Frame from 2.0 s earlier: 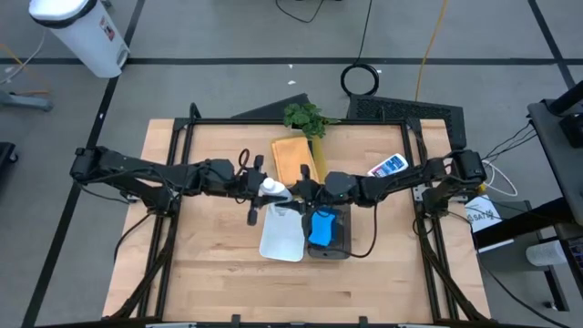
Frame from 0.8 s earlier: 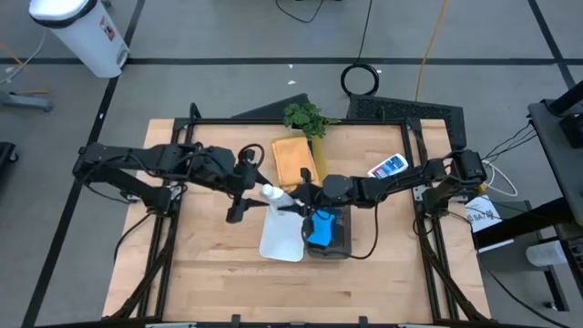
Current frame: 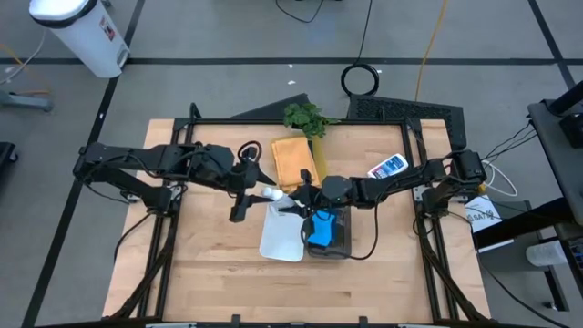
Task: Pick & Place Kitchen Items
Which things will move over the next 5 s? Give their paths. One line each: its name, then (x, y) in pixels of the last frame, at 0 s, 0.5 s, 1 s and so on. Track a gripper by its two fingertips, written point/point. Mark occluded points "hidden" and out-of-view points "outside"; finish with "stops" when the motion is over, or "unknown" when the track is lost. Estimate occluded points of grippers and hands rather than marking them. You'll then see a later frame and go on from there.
white soap bottle: (279, 200) (279, 200) (278, 209) (279, 212) (281, 211) stops
robot's left gripper: (276, 183)/(274, 199) (274, 188)/(273, 196) (270, 198)/(268, 206) (284, 209)/(283, 216) (284, 208)/(283, 215) (284, 204)/(283, 218) (283, 190)/(281, 212) (268, 182)/(266, 205) (255, 171)/(257, 191) stops
robot's right gripper: (279, 207)/(279, 202) (281, 209)/(281, 200) (306, 207)/(305, 187) (317, 204)/(315, 183) (317, 203)/(316, 182) (317, 204)/(316, 183) (317, 204)/(316, 183) (317, 205)/(316, 184) (337, 196)/(340, 178) (365, 184)/(366, 170) (369, 186)/(369, 175)

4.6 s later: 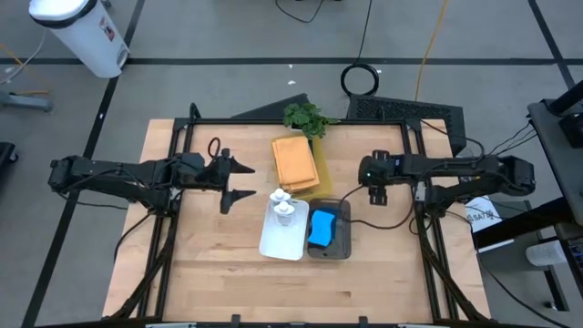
white bottle with blue label: (388, 167) (388, 164) (388, 162) (388, 161) (389, 160) (382, 159) (369, 158) (357, 157) (351, 157) (351, 158) (354, 162)
robot's right gripper: (367, 185)/(368, 172) (370, 186)/(370, 175) (371, 184)/(371, 180) (363, 178)/(363, 172) (378, 187)/(373, 173) (382, 182)/(378, 175) (362, 176)/(361, 172) (340, 159)/(340, 159) (354, 165)/(360, 156) (353, 169)/(362, 153) (356, 170)/(363, 159)

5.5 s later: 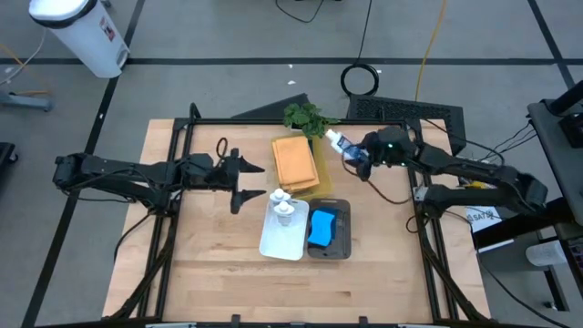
white bottle with blue label: (347, 148) (334, 171) (320, 195) (313, 204) (311, 207) (311, 208) (288, 203) (287, 210) (288, 209) (289, 208) (291, 202)
robot's left gripper: (265, 171)/(266, 191) (279, 175)/(274, 198) (303, 187)/(294, 211) (319, 195)/(308, 218) (316, 202)/(306, 221) (312, 209)/(309, 214) (290, 200)/(289, 206) (288, 208)/(287, 213) (288, 206)/(288, 212) (290, 207)/(290, 213) (294, 197)/(294, 203)
robot's right gripper: (347, 158)/(355, 146) (330, 192)/(326, 174) (317, 215)/(309, 196) (318, 218)/(309, 200) (319, 218)/(308, 202) (319, 220)/(308, 204) (318, 218)/(309, 201) (311, 209)/(307, 190) (310, 214)/(306, 195) (300, 219)/(298, 198) (291, 215)/(291, 198)

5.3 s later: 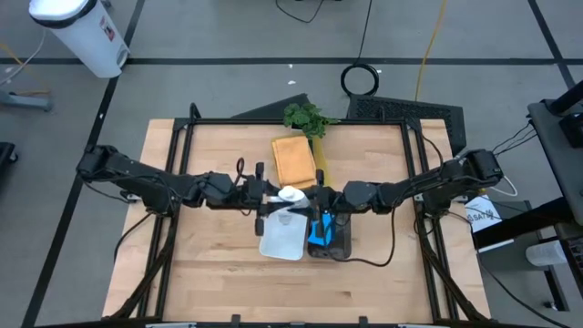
white bottle with blue label: (291, 198) (291, 203) (291, 204) (292, 202) (293, 201) (285, 215) (276, 230) (280, 232) (284, 235) (287, 238) (288, 240)
robot's left gripper: (294, 196)/(294, 201) (279, 175)/(279, 202) (294, 187)/(292, 208) (290, 191)/(289, 204) (283, 200)/(282, 208) (273, 219)/(272, 228) (263, 218)/(261, 227) (265, 228)/(263, 236) (270, 226)/(267, 239) (270, 214)/(263, 241) (196, 133)/(203, 163)
robot's right gripper: (288, 207)/(289, 199) (291, 214)/(290, 208) (290, 214)/(290, 208) (290, 213)/(290, 208) (301, 208)/(301, 195) (316, 209)/(316, 193) stops

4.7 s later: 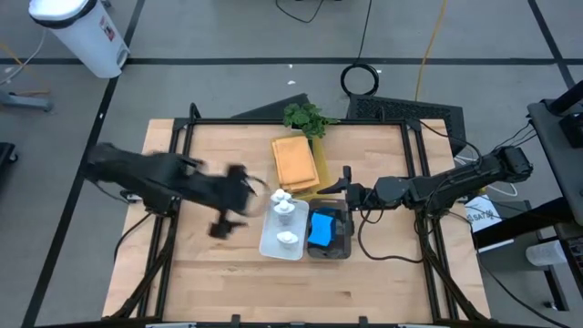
robot's left gripper: (259, 197)/(251, 226) (173, 124)/(184, 149) (207, 152)/(216, 173) (221, 166)/(227, 188) (222, 168)/(227, 190) stops
robot's right gripper: (316, 209)/(316, 193) (316, 209)/(316, 193) (316, 209)/(316, 193) (318, 206)/(318, 190) (340, 185)/(341, 172) (360, 185)/(360, 173) (367, 167)/(372, 157) stops

